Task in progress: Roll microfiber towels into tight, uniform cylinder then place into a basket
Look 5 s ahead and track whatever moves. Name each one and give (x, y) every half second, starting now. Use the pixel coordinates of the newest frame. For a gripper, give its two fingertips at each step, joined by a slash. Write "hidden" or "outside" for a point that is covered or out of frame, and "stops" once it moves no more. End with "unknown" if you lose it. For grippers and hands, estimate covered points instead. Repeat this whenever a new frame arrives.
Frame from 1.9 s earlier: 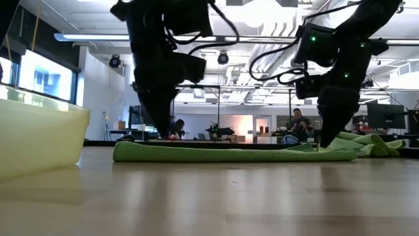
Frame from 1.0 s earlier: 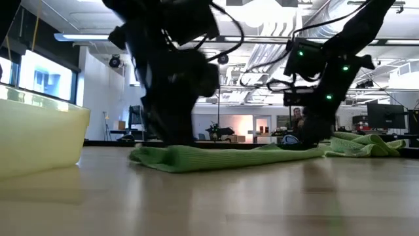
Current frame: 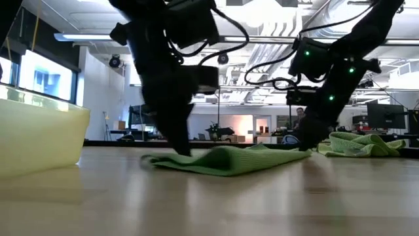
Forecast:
green microfiber towel: (228, 160) (257, 163) (275, 165) (288, 163) (297, 163) (297, 163) (298, 163) (304, 158) (309, 152) (314, 151) (317, 149)
robot's left gripper: (188, 159)/(190, 159) (239, 128)/(243, 123) (227, 129)/(227, 127) (223, 149)/(223, 149) (259, 137)/(262, 135) (238, 144)/(232, 152) (240, 159)/(238, 164) (265, 136)/(265, 136) (282, 102)/(282, 102) (286, 99)/(286, 99) (290, 97)/(290, 97)
robot's right gripper: (299, 150)/(302, 146) (275, 134)/(277, 131) (289, 142)/(291, 140) (284, 155)/(285, 151) (272, 142)/(272, 138) (295, 145)/(291, 142) (314, 142)/(306, 141) (324, 133)/(313, 133) (363, 130)/(343, 133) (398, 141)/(369, 143) (412, 143)/(382, 143)

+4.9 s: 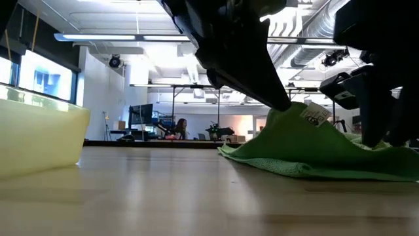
green microfiber towel: (316, 149) (321, 147) (328, 143) (339, 146) (348, 160) (350, 168) (350, 168) (350, 169) (350, 169) (310, 163) (300, 162)
robot's left gripper: (291, 96)/(291, 96) (303, 87)/(303, 87) (305, 85)/(305, 85) (326, 64)/(326, 64) (353, 122)/(353, 122) (375, 126)/(380, 122) (386, 122)/(414, 97) (326, 75)/(337, 42) outside outside outside
robot's right gripper: (396, 143)/(374, 143) (405, 145)/(368, 143) (403, 153)/(385, 152) (414, 126)/(386, 125) (392, 130)/(365, 127) (366, 159)/(347, 152) (328, 157)/(316, 150) (296, 145)/(288, 140) (266, 146)/(261, 142) (236, 153)/(236, 149) (229, 140)/(231, 136)

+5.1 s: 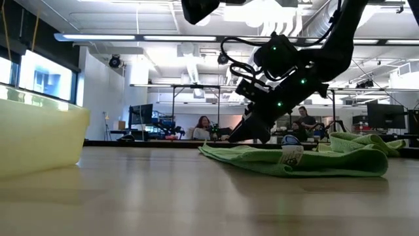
robot's left gripper: outside (244, 55)/(250, 43) (272, 117)/(282, 111) (269, 159)/(278, 158) (279, 146)/(290, 146) (280, 148)/(289, 147) (275, 158)/(287, 152) (276, 146)/(289, 139) (203, 141)/(205, 138) (196, 140)/(192, 144) (222, 137)/(209, 145)
robot's right gripper: (229, 140)/(230, 136) (229, 141)/(231, 136) (231, 143)/(232, 139) (232, 144)/(233, 140) (232, 145)/(233, 140) (232, 145)/(233, 140) (231, 144)/(234, 141) (229, 142)/(231, 140) (248, 127)/(248, 125) (345, 79)/(328, 82) (408, 141)/(355, 134)

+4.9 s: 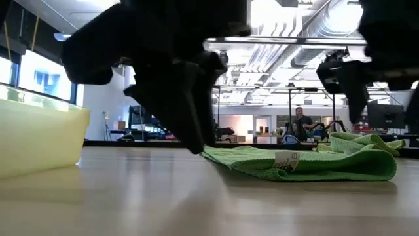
green microfiber towel: (304, 165) (306, 164) (308, 164) (307, 165) (302, 164) (292, 155) (291, 159) stops
robot's left gripper: (216, 134)/(207, 141) (248, 145)/(237, 157) (269, 154)/(261, 167) (280, 148)/(277, 158) (277, 131)/(278, 140) (271, 125)/(282, 129) (283, 115)/(297, 117) (323, 108)/(339, 108) (345, 140)/(363, 140) (317, 143)/(329, 152) (321, 146)/(326, 148)
robot's right gripper: (402, 123)/(352, 121) (376, 168)/(336, 155) (406, 171)/(357, 156) (388, 165)/(377, 162) (385, 170)/(385, 170) (341, 132)/(341, 132) (340, 153)/(340, 153) (347, 154)/(347, 154) (345, 156)/(345, 156) stops

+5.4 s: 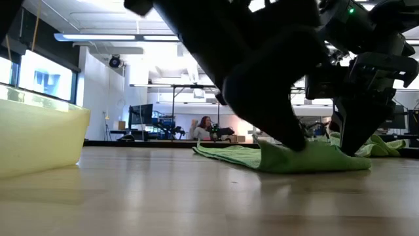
green microfiber towel: (291, 158) (285, 158) (279, 158) (279, 158) (279, 159) (282, 159) (283, 155) (291, 157) (291, 158) (296, 158) (299, 154)
robot's left gripper: (304, 134)/(304, 134) (266, 143)/(266, 144) (261, 150)/(261, 150) (261, 151)/(261, 151) (260, 153)/(261, 153) (247, 145)/(251, 147) (249, 111)/(252, 115) (271, 133)/(281, 143) (274, 157)/(284, 164) (285, 158)/(287, 157) (276, 133)/(277, 133)
robot's right gripper: (344, 157)/(344, 157) (342, 156)/(342, 156) (330, 104)/(326, 109) (336, 124)/(325, 127) (345, 165)/(322, 158) (346, 173)/(334, 170) (346, 168)/(345, 168) (348, 163)/(348, 163) (349, 163)/(349, 163) (355, 160)/(355, 160) (371, 163)/(370, 164)

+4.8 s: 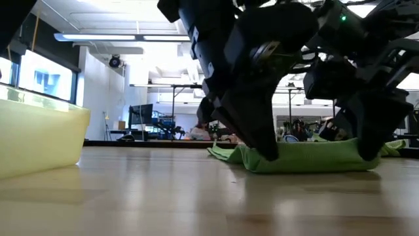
green microfiber towel: (300, 157) (299, 149) (299, 158) (311, 163) (317, 161) (319, 162) (321, 162) (323, 160) (327, 158) (332, 157) (335, 156)
robot's left gripper: (274, 148)/(275, 148) (274, 123)/(275, 122) (255, 164)/(256, 164) (257, 165)/(259, 164) (281, 169)/(282, 168) (305, 161)/(307, 160) (309, 158)/(312, 156) (321, 149)/(327, 145) (329, 143)/(334, 139) (334, 134)/(341, 127) (264, 156)/(270, 150)
robot's right gripper: (370, 162)/(369, 163) (371, 162)/(370, 163) (369, 160)/(364, 162) (378, 106)/(347, 113) (409, 121)/(368, 119) outside/(380, 158) outside/(383, 143) (413, 156)/(376, 145) (403, 164)/(376, 156) (415, 169)/(412, 168) outside

